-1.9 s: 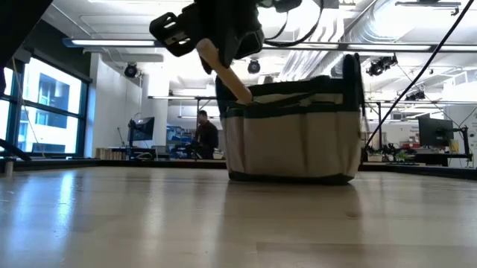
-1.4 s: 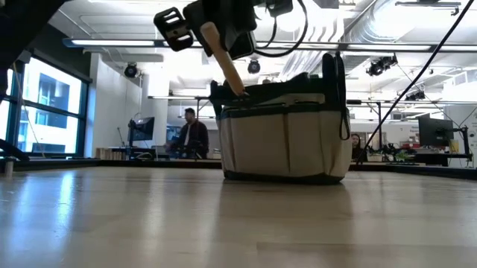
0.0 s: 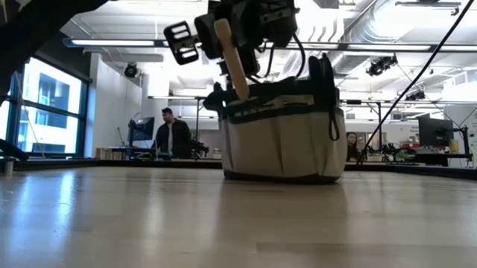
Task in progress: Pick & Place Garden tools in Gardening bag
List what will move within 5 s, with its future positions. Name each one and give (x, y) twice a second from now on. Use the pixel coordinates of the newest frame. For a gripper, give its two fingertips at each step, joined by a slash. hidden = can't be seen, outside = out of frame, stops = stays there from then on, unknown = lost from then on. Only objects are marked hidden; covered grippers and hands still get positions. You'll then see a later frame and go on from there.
wooden-handled garden tool: (239, 84) (250, 95) (250, 95) (250, 95) (250, 95) (251, 96) (255, 97) (258, 98) stops
robot's left gripper: (220, 47)/(230, 44) (235, 66)/(246, 63) (232, 70)/(258, 63) (239, 48)/(260, 37) (221, 9)/outside (201, 32)/(204, 29) (226, 77)/(226, 77) (235, 99)/(235, 99) (241, 107)/(241, 107) (238, 120)/(238, 120) (233, 49)/(233, 48)

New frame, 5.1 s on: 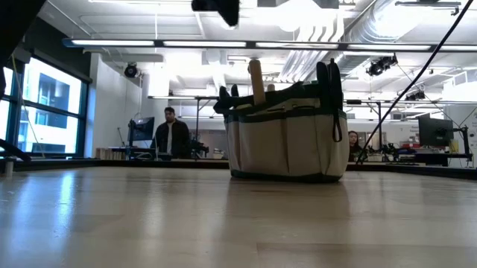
robot's left gripper: (233, 29)/(233, 29) outside outside (185, 52)/(185, 52) (179, 75)/(179, 75) (162, 51)/(162, 51) (167, 20)/(166, 19) (188, 2)/(188, 2) (173, 2)/(172, 2) (163, 5)/(162, 4) (164, 3)/(163, 2)
robot's right gripper: outside outside outside outside outside (322, 2)/(334, 5) (328, 75)/(340, 80) (326, 123)/(335, 122) (323, 149)/(332, 148) (326, 170)/(336, 168) (342, 172)/(342, 172)

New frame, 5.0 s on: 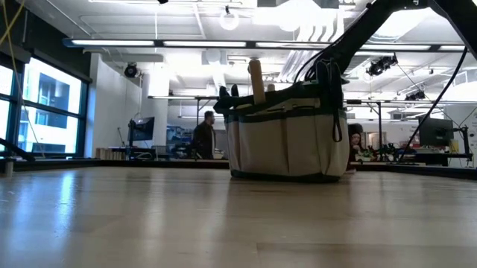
beige and green gardening bag: (285, 133) (285, 133) (285, 133) (285, 133) (285, 133) (285, 133) (285, 133) (295, 133) (304, 132) stops
red gardening glove: (334, 167) (332, 134) (314, 94) (296, 55) (279, 15) (269, 41) (260, 66) (268, 74) (276, 82) (276, 76) (278, 76)
robot's left gripper: (164, 3)/(163, 2) (164, 3)/(163, 2) (165, 1)/(165, 0) outside outside outside outside outside outside outside outside
robot's right gripper: (342, 172)/(342, 172) (340, 135)/(341, 135) (317, 59)/(317, 60) (306, 60)/(307, 61) (294, 41)/(294, 41) (277, 47)/(276, 45) (278, 69)/(277, 67) (294, 96)/(293, 94) (303, 92)/(295, 86) (305, 73)/(295, 62) (299, 43)/(291, 30)

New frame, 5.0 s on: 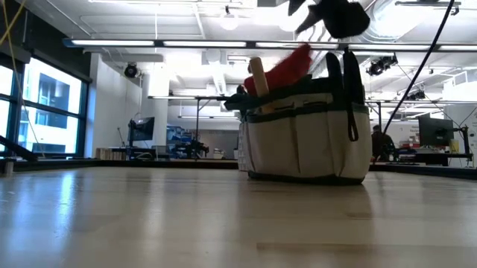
red gardening glove: (278, 76) (279, 89) (279, 89) (279, 89) (279, 89) (279, 89) (280, 95) (280, 98) hidden hidden hidden
robot's left gripper: outside outside outside outside (280, 55)/(280, 55) (289, 52)/(289, 52) (290, 97)/(290, 97) (297, 69)/(297, 69) (286, 112)/(286, 112) (289, 96)/(289, 96) (249, 44)/(249, 44)
robot's right gripper: (299, 43)/(291, 30) (310, 10)/outside outside outside outside outside outside outside outside outside outside

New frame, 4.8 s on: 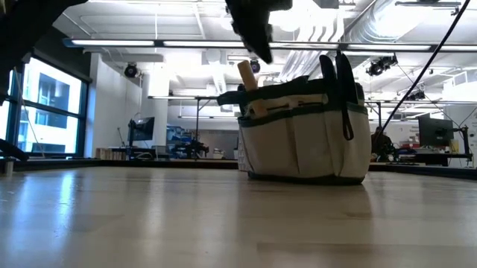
robot's left gripper: (272, 64)/(272, 64) outside outside outside (113, 13)/(113, 13) (101, 30)/(101, 30) (94, 36)/(94, 36) (91, 31)/(91, 31) (89, 29)/(89, 29) (90, 26)/(90, 26) (83, 22)/(83, 22)
robot's right gripper: outside outside outside outside outside (470, 85)/(470, 86) (409, 113)/(409, 113) (365, 101)/(365, 101) (364, 90)/(364, 90) (370, 81)/(370, 81) (366, 82)/(366, 82)

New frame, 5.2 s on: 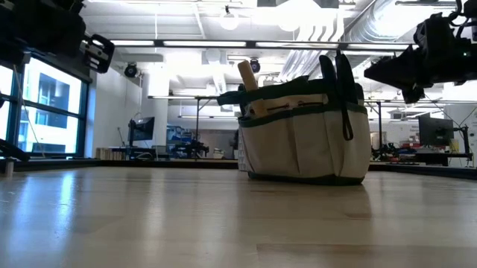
robot's left gripper: (75, 16)/(75, 16) (58, 2)/(58, 2) (76, 36)/(76, 36) (94, 53)/(94, 53) (96, 60)/(96, 60) stops

